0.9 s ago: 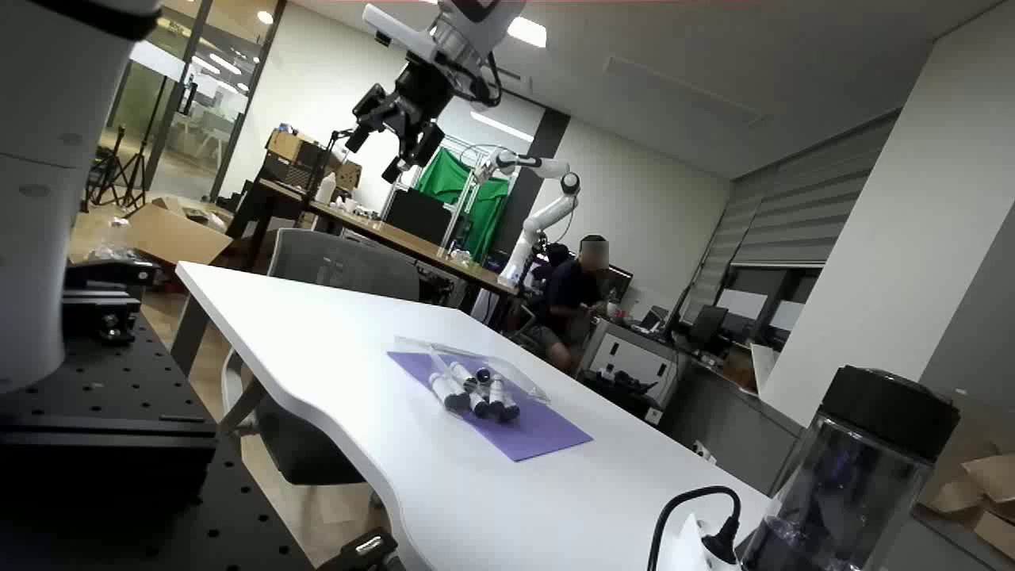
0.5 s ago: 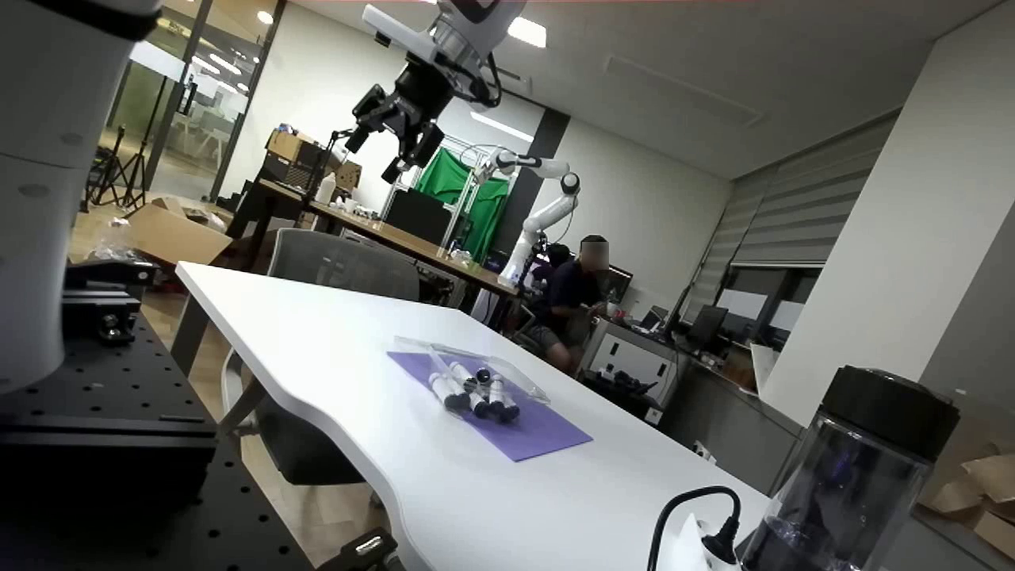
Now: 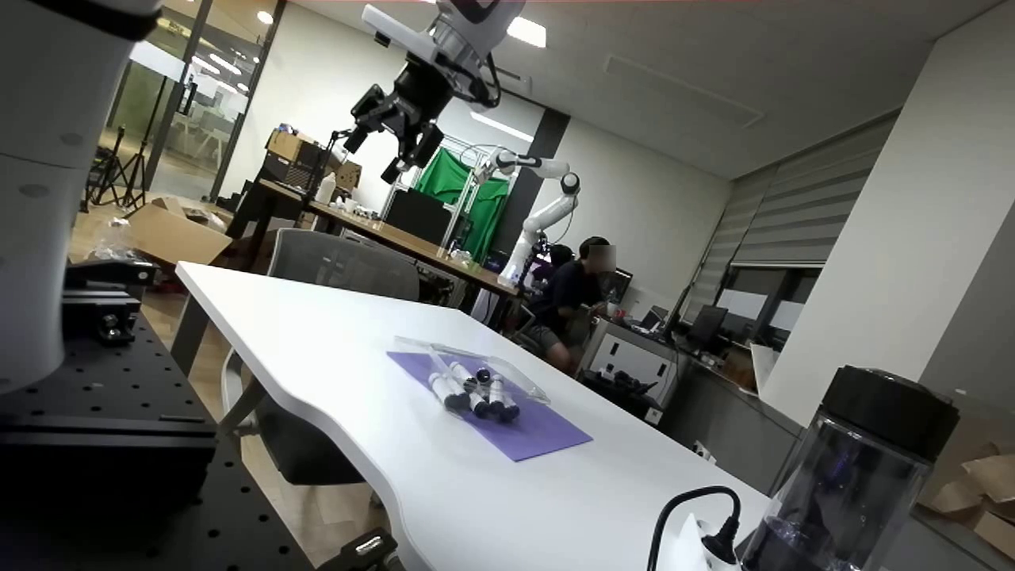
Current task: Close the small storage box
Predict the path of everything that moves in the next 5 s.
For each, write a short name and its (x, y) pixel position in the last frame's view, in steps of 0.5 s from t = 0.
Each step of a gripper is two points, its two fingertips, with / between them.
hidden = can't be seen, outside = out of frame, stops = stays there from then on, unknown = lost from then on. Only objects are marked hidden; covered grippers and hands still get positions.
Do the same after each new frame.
clear plastic box lid: (439, 346) (439, 346) (439, 346) (439, 346) (439, 346) (439, 346) (439, 346) (439, 346) (440, 344) (447, 334) (461, 317)
gripper: (387, 181)/(352, 153) (384, 218)/(329, 193) (432, 272)/(372, 265) (442, 279)/(383, 277) (443, 279)/(385, 277) (443, 293)/(394, 302) (430, 314)/(389, 332) (429, 322)/(396, 346) (429, 316)/(405, 346) (442, 304)/(428, 339) (460, 274)/(456, 312)

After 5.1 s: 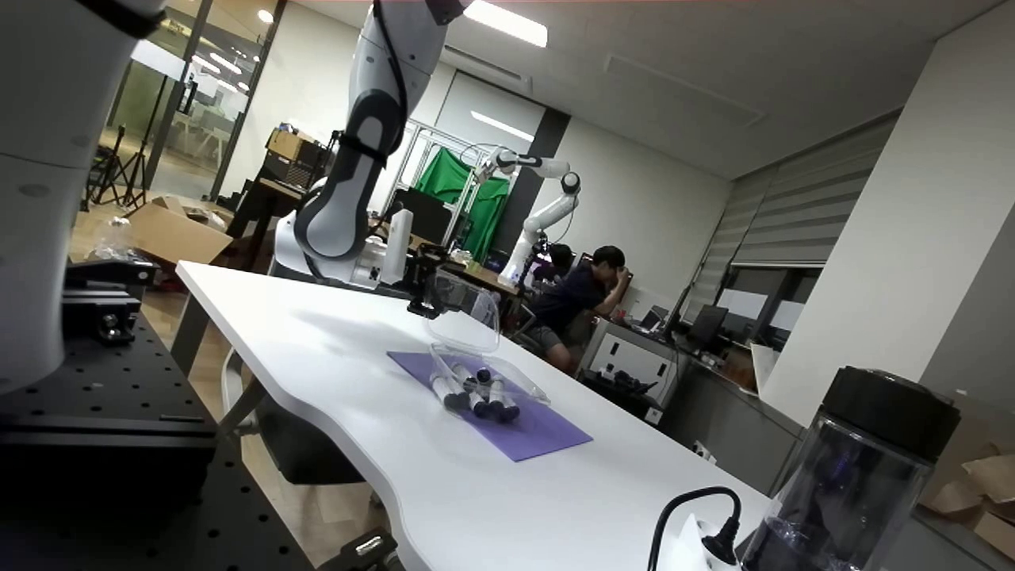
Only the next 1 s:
clear plastic box lid: (463, 314) (487, 313) (491, 354)
gripper: (463, 271)/(459, 308) (500, 268)/(492, 303) (566, 302)/(542, 337)

